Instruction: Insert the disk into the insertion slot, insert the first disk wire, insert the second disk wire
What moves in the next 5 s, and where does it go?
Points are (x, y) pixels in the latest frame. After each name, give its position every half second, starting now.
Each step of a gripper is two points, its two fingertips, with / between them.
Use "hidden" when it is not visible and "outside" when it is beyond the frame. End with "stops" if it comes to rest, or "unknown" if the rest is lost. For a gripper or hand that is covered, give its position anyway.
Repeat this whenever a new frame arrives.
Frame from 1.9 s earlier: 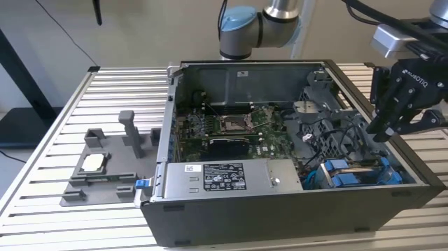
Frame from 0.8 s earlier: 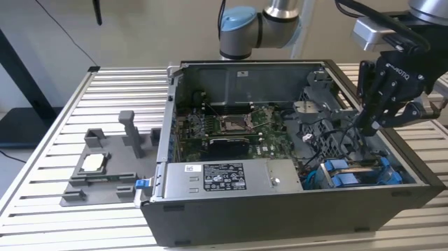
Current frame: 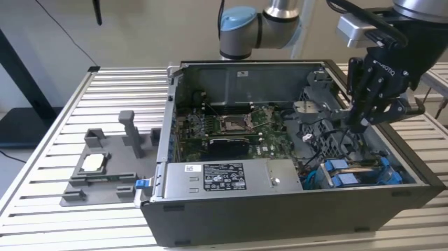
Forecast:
gripper: (351, 123)/(356, 130) (344, 121)/(349, 128) (338, 118)/(343, 125) (333, 116)/(337, 123) (330, 117)/(334, 124) (331, 120)/(335, 127) (331, 120)/(336, 127) stops

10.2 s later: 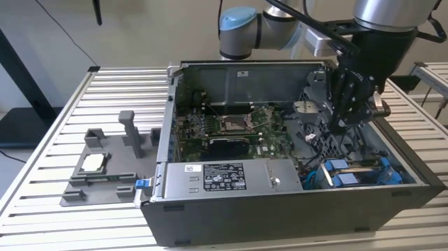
black disk cable with white tag: (328, 137) (330, 138) (331, 139) (333, 141) (334, 142) stops
gripper: (334, 129)/(336, 132) (338, 135)/(339, 137) (341, 140)/(343, 143) (345, 144)/(346, 147) (349, 148)/(351, 150) (351, 149)/(353, 152) (353, 151)/(355, 153) stops

